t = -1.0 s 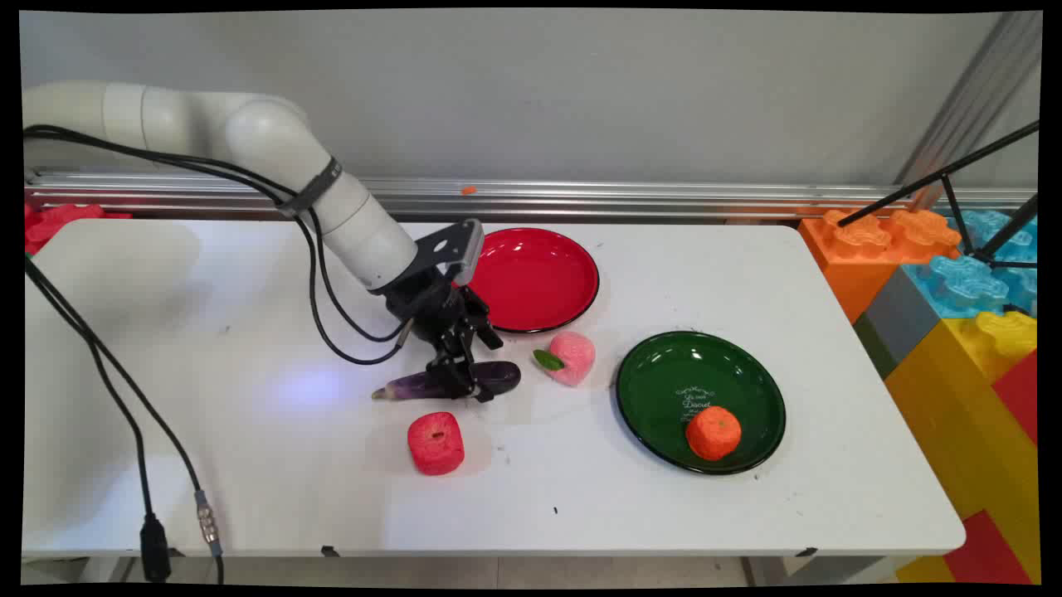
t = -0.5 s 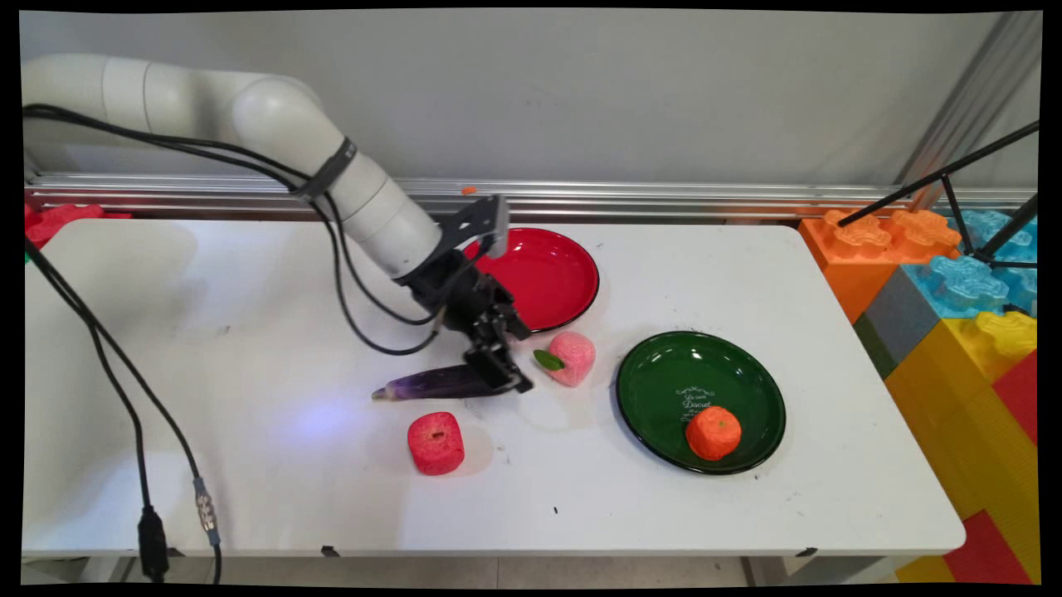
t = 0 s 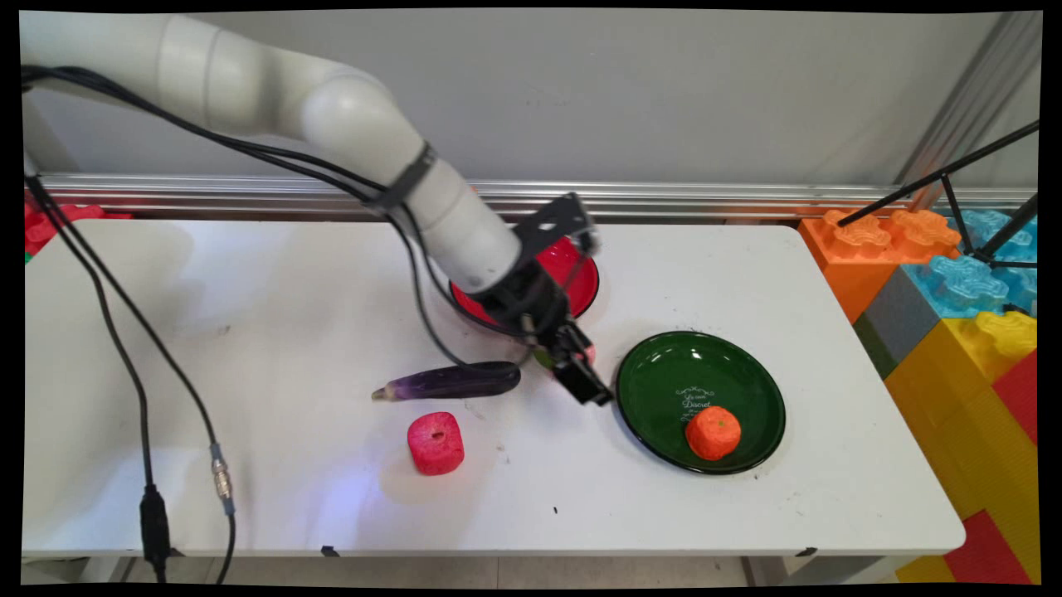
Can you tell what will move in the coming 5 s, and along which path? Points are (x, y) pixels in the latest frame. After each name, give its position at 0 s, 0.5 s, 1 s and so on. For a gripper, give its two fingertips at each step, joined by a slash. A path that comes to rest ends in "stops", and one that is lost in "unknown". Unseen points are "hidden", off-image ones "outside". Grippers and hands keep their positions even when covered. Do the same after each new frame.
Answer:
orange toy fruit: (714, 433) (714, 433) (714, 433) (714, 433) (714, 433) (715, 419) (716, 404) (705, 396) (648, 410) (590, 424) (556, 433)
robot gripper: (601, 401)/(586, 345) (684, 419)/(663, 363) (717, 443)/(699, 386) (725, 452)/(708, 400) (733, 461)/(717, 415) (733, 443)/(718, 401) (733, 425)/(719, 387) (721, 414)/(708, 379) (659, 430)/(649, 394) (598, 445)/(590, 408) (561, 454)/(554, 416)

